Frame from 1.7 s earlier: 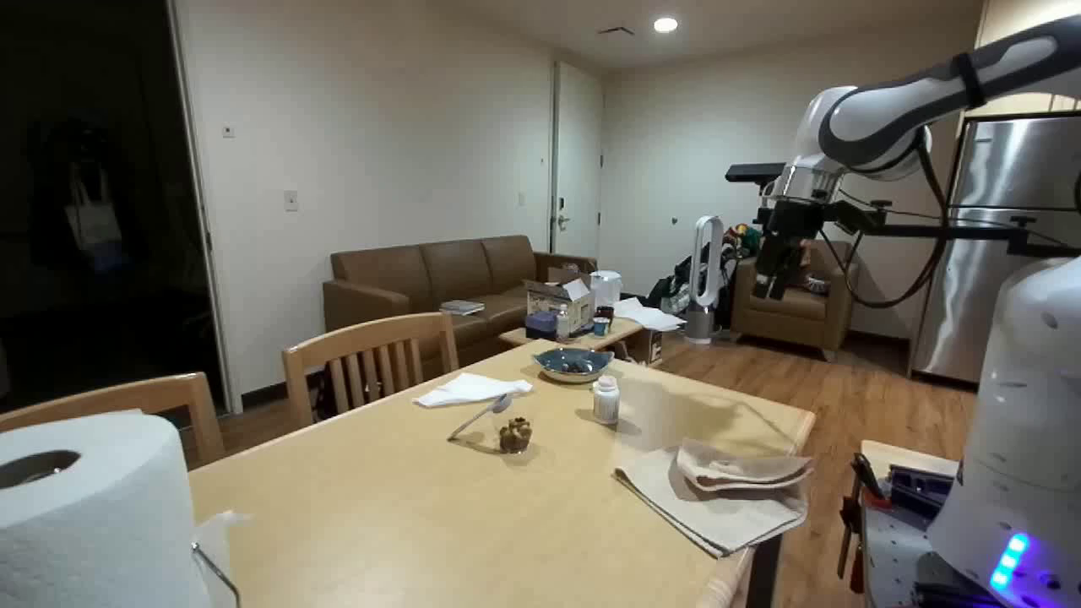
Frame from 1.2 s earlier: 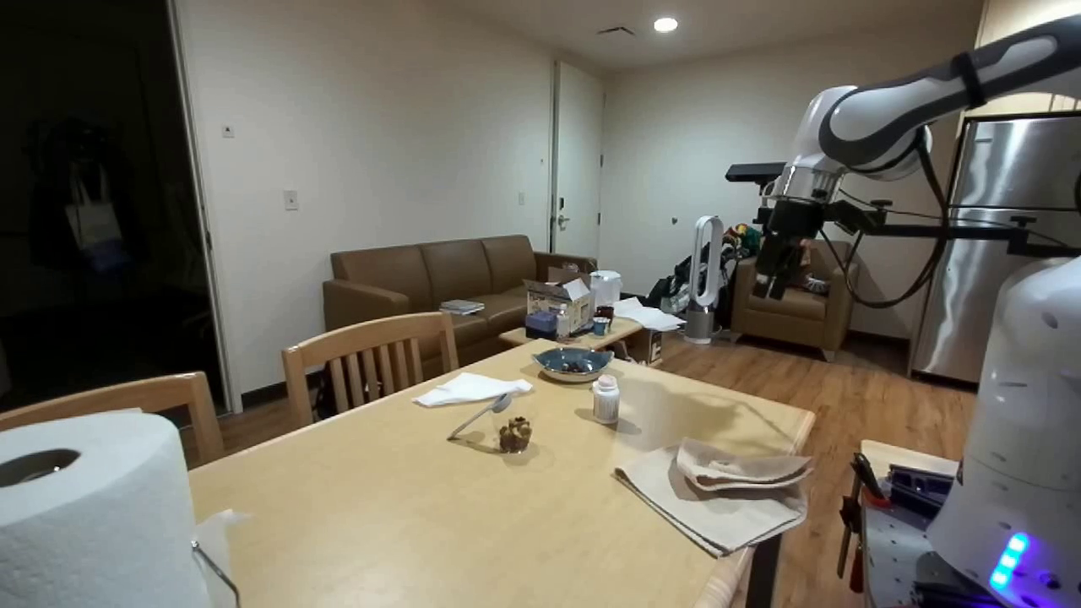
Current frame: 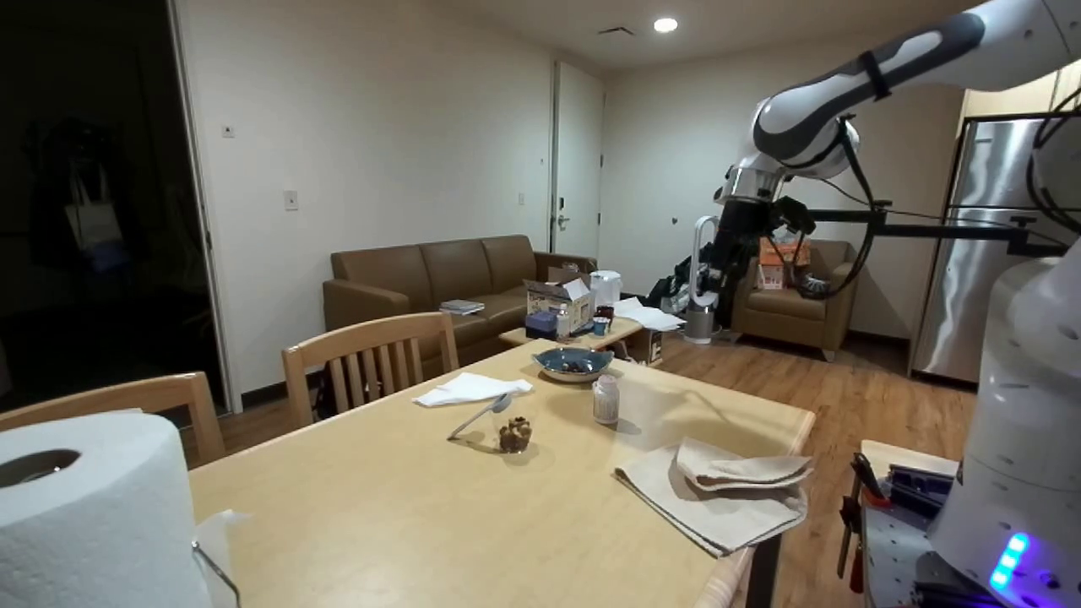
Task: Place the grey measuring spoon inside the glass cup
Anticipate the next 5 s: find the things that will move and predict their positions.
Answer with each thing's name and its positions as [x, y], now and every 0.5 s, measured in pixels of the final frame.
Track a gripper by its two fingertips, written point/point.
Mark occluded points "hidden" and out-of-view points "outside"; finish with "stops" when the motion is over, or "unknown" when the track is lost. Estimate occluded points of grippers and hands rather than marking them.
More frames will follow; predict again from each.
gripper: [728, 298]/[714, 293] [716, 306]/[700, 304] [709, 303]/[700, 311] [678, 295]/[677, 315] [668, 296]/[666, 317] [603, 316]/[607, 338] [558, 336]/[571, 361] [552, 339]/[567, 363] [510, 359]/[517, 377] [520, 369]/[525, 386] [533, 377]/[534, 391]

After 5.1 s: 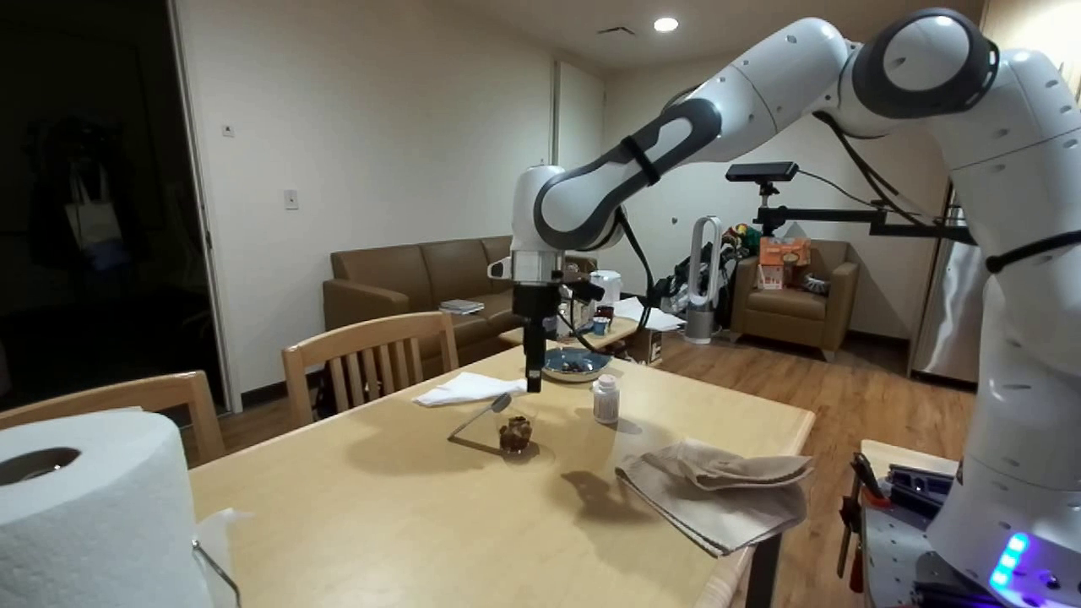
gripper: [532, 378]/[533, 392] [513, 367]/[514, 391] [510, 370]/[507, 396] [505, 372]/[497, 397] [529, 403]/[519, 423] [534, 410]/[522, 429] [534, 412]/[523, 431] [515, 357]/[497, 368] [525, 335]/[502, 340] [533, 367]/[508, 372] [529, 366]/[506, 371]

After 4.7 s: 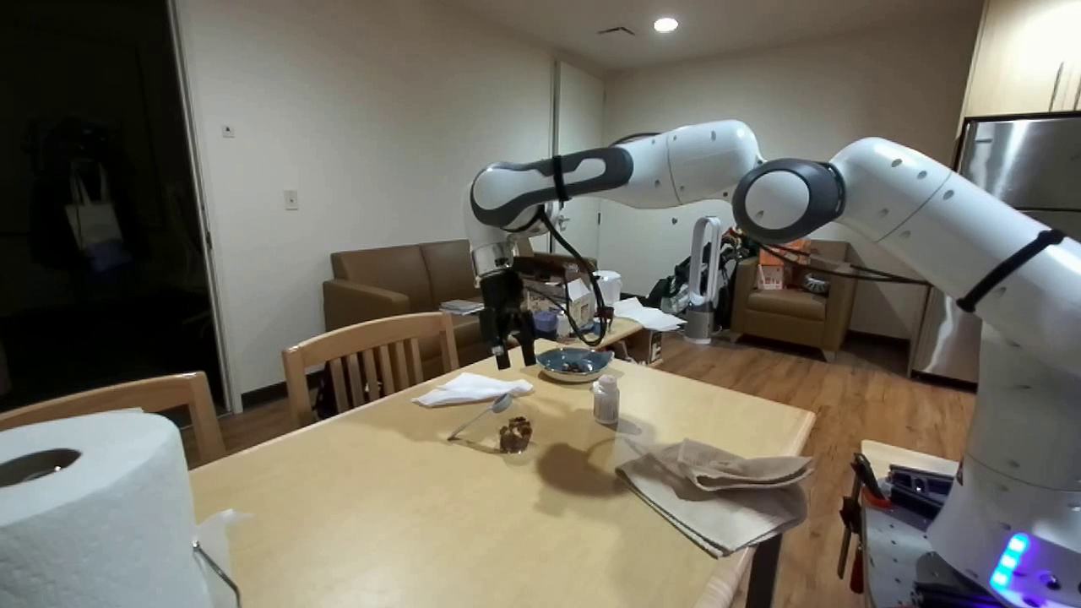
gripper: [531, 365]/[506, 369] [533, 370]/[516, 373] [555, 372]/[548, 372] [553, 373]/[547, 373] [532, 377]/[541, 378] [528, 377]/[540, 378] [536, 382]/[562, 376] [544, 383]/[574, 372] [504, 384]/[541, 380] [468, 410]/[510, 411] [469, 408]/[512, 409]

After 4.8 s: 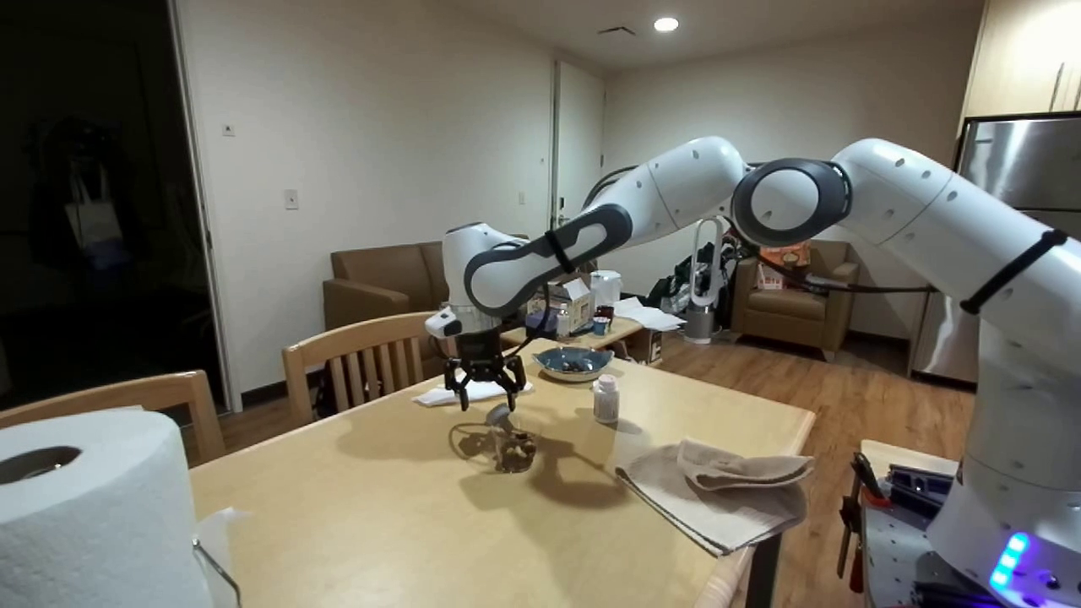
gripper: [469, 408]/[511, 409] [471, 410]/[513, 410] [468, 417]/[513, 411] [478, 425]/[520, 409] [484, 428]/[524, 408] [466, 422]/[509, 408] [450, 427]/[494, 415] [479, 445]/[515, 430] [500, 443]/[515, 436] [510, 431]/[511, 431] [507, 420]/[509, 419]

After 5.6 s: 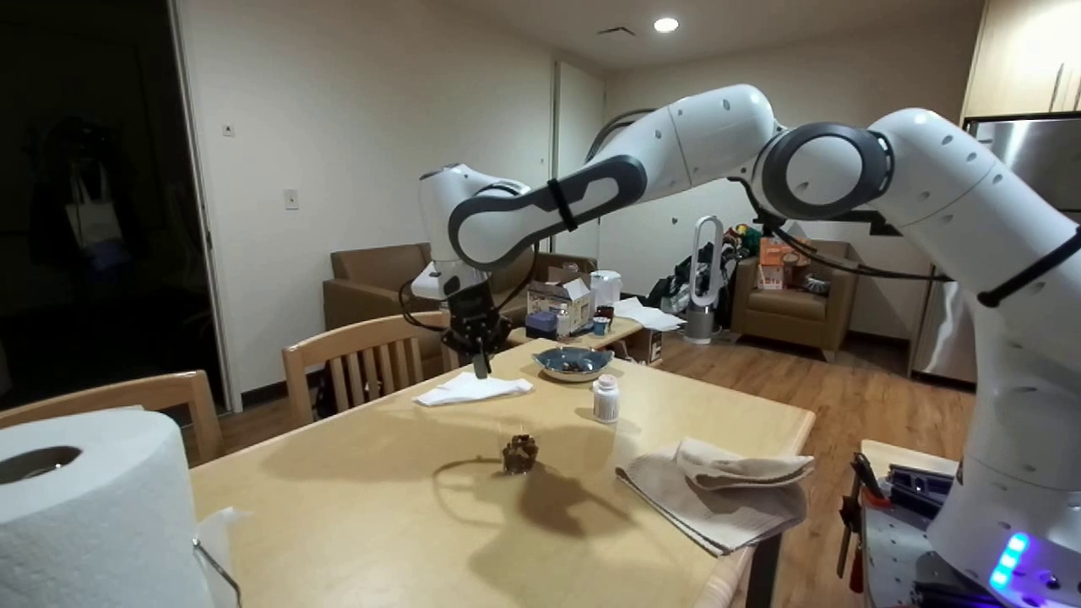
grey measuring spoon: [481, 360] [489, 360] [497, 365] [505, 371] [511, 377] [515, 383] [520, 389] [524, 400] [527, 415] stops
gripper: [487, 371]/[489, 371] [500, 362]/[502, 361] [508, 368]/[510, 368] [512, 370]/[514, 370] [533, 357]/[535, 357] [538, 373]/[540, 373] [529, 376]/[530, 377] [535, 380]/[537, 381] [531, 382]/[552, 387] [522, 377]/[563, 387] [519, 379]/[564, 390]

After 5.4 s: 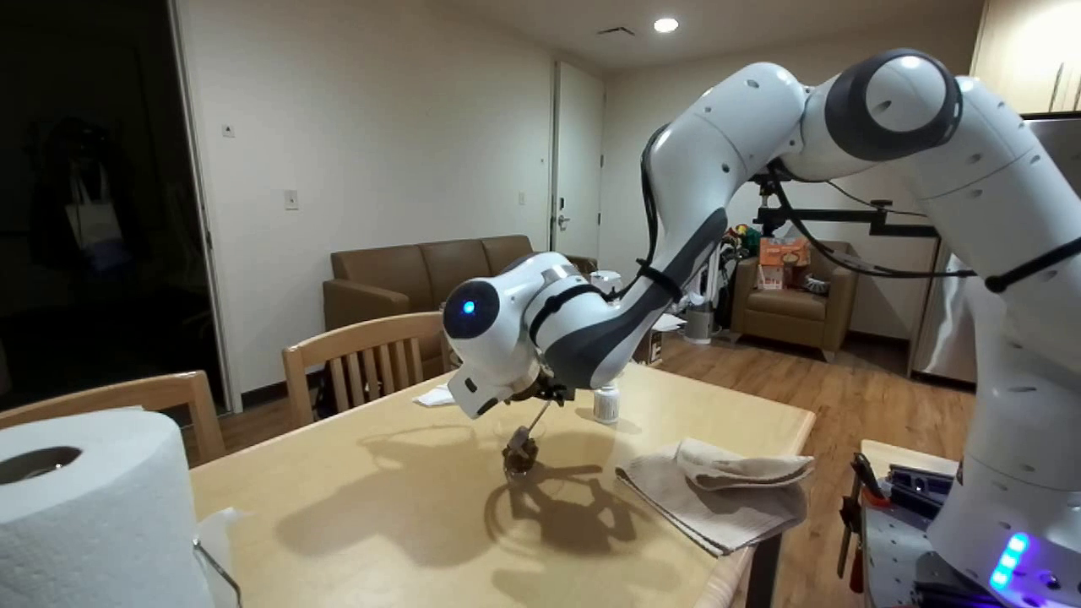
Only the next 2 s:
gripper: [510, 397]/[558, 400] [511, 406]/[563, 395] [524, 413]/[575, 393] [485, 409]/[536, 397] [478, 413]/[528, 404]

